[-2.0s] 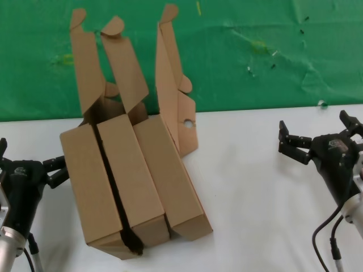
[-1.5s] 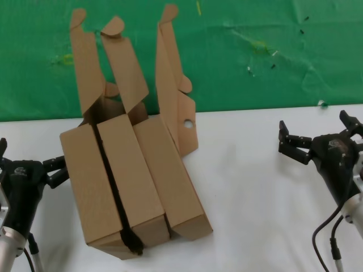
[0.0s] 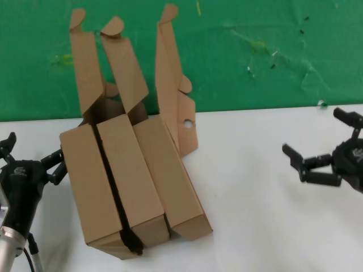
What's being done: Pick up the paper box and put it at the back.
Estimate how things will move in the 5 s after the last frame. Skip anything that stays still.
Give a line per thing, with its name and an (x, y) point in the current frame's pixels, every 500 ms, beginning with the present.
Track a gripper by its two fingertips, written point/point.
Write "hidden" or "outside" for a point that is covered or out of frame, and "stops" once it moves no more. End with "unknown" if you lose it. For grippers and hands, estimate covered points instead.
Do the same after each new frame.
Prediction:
brown cardboard box with open lid: (172, 144) (172, 144) (172, 144) (172, 144) (172, 144) (170, 143) (194, 129) (218, 114) (239, 83) (258, 40) (288, 10)
robot's left gripper: (5, 141)/(57, 139) (18, 137)/(48, 136) (27, 135)/(40, 135) (31, 135)/(36, 135) stops
robot's right gripper: (286, 148)/(336, 112) (265, 213)/(298, 158) (253, 237)/(278, 175) (236, 241)/(256, 178) (212, 241)/(226, 185) (189, 237)/(197, 201) (186, 231)/(190, 215) (199, 207)/(201, 202) (229, 135)/(231, 130) (242, 105)/(244, 101) (286, 61)/(287, 57)

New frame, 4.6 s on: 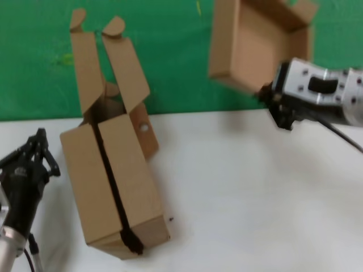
brown cardboard box with open lid: (261, 32) (295, 5) (273, 33) (258, 51) (254, 54) (246, 59) (244, 60) (244, 59) (243, 59) (242, 57) (241, 56)
robot's right gripper: (256, 94)/(257, 90) (284, 61)/(285, 57) (269, 90)/(269, 86) (258, 106)/(258, 102) (253, 107)/(253, 103) (249, 111)/(249, 102) (240, 109)/(240, 87) (235, 108)/(235, 65) (232, 110)/(232, 59) (224, 106)/(224, 53) (199, 98)/(204, 38)

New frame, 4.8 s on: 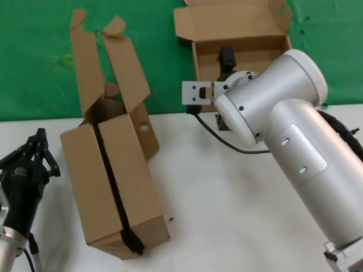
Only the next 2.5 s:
robot's left gripper: (31, 135)/(36, 135) (31, 135)/(36, 135) (31, 135)/(36, 135) (26, 135)/(41, 135) (13, 138)/(51, 137) unknown
robot's right gripper: (213, 112)/(215, 57) (193, 56)/outside (209, 36)/outside (192, 60)/outside (191, 76)/(237, 25) unknown

